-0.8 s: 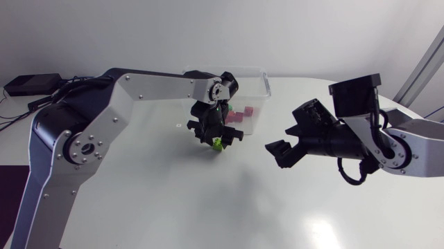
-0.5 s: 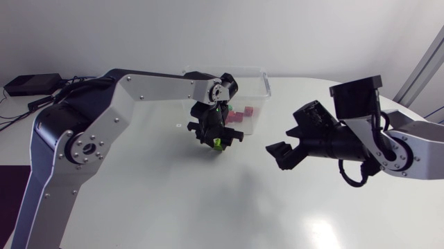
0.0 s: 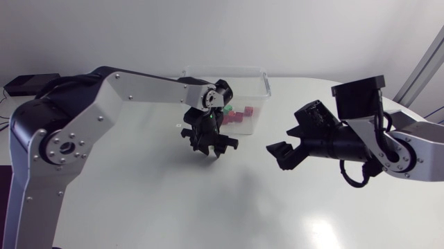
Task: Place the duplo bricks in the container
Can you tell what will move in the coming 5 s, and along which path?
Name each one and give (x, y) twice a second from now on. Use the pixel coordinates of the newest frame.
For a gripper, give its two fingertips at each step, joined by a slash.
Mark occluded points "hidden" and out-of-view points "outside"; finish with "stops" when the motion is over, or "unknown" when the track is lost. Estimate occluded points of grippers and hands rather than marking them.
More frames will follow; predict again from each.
lime green duplo brick: hidden (219, 144) (219, 144) (218, 144) (216, 143) (216, 117) (221, 54) (212, 82) (201, 110) (196, 120) (196, 120)
robot's left gripper: (207, 157)/(218, 160) (210, 154)/(229, 158) (209, 150)/(229, 154) (211, 148)/(225, 150) (211, 152)/(220, 153) (212, 127)/(222, 129) (215, 61)/(226, 62) (206, 85)/(214, 86) (194, 93)/(218, 95) (179, 69)/(210, 70) (153, 86)/(186, 89)
robot's right gripper: (266, 149)/(288, 134) (268, 152)/(290, 137) (269, 149)/(292, 133) (269, 152)/(292, 136) (270, 152)/(292, 136) (270, 152)/(293, 135) (271, 153)/(293, 136) (272, 155)/(294, 138) (271, 156)/(294, 138) (276, 157)/(300, 138) (299, 141)/(329, 124)

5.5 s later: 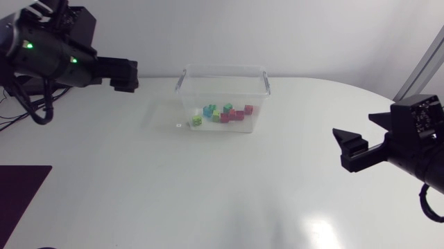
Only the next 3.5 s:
robot's left gripper: (103, 87)/(141, 92) (72, 96)/(111, 106) (55, 113)/(96, 123) (46, 120)/(89, 131) (49, 126)/(92, 136) (45, 130)/(89, 139) (43, 135)/(88, 143) (52, 150)/(93, 153)
robot's right gripper: (330, 133)/(368, 118) (350, 134)/(393, 122) (365, 138)/(413, 129) (369, 146)/(419, 138) (369, 153)/(418, 145) (366, 155)/(414, 148) (360, 154)/(407, 148) (352, 153)/(394, 152)

